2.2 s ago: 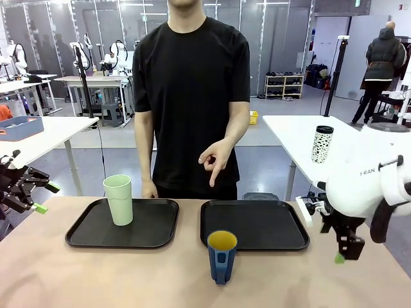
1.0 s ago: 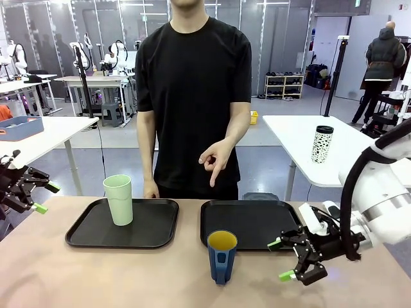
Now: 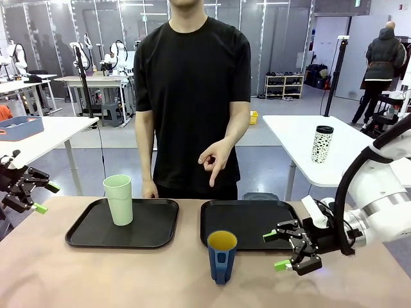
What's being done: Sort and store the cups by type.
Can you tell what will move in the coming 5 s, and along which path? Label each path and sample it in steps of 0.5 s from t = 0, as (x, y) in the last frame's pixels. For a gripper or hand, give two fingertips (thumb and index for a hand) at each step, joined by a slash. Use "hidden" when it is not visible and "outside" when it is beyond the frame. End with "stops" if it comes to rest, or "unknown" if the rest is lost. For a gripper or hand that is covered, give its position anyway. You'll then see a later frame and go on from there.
blue mug with yellow interior: (222, 256) (222, 256) (222, 256) (222, 256) (222, 256) (222, 256) (222, 256) (222, 254) (227, 241) (230, 233) (233, 227)
hand on the right: (199, 162)/(212, 185) (198, 162)/(209, 187) (198, 163)/(210, 187) (199, 164)/(210, 188) (199, 164)/(211, 189) (199, 165)/(211, 189) (199, 165)/(211, 190) (199, 167)/(204, 181) (223, 185)/(226, 192) (235, 198)/(240, 204) (233, 198)/(239, 205)
robot's right gripper: (264, 241)/(273, 266) (251, 242)/(260, 266) (235, 244)/(243, 268) (224, 247)/(231, 271) (217, 248)/(223, 271) (210, 251)/(215, 274) (207, 256)/(210, 270) (207, 255)/(211, 272) (212, 240)/(216, 258) (216, 231)/(220, 248) (216, 232)/(220, 249)

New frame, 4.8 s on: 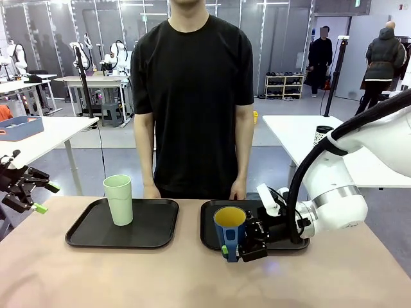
blue mug with yellow interior: (230, 233) (237, 219) (250, 189) (253, 184) (254, 195) (252, 209) stops
robot's right gripper: (216, 233)/(220, 250) (226, 214)/(228, 230) (239, 188)/(239, 199) (241, 184)/(241, 194) (243, 196)/(242, 206) (241, 207)/(240, 217) (240, 209)/(240, 220) (244, 209)/(243, 222) (249, 208)/(248, 222) (268, 206)/(267, 220) (278, 205)/(277, 219)

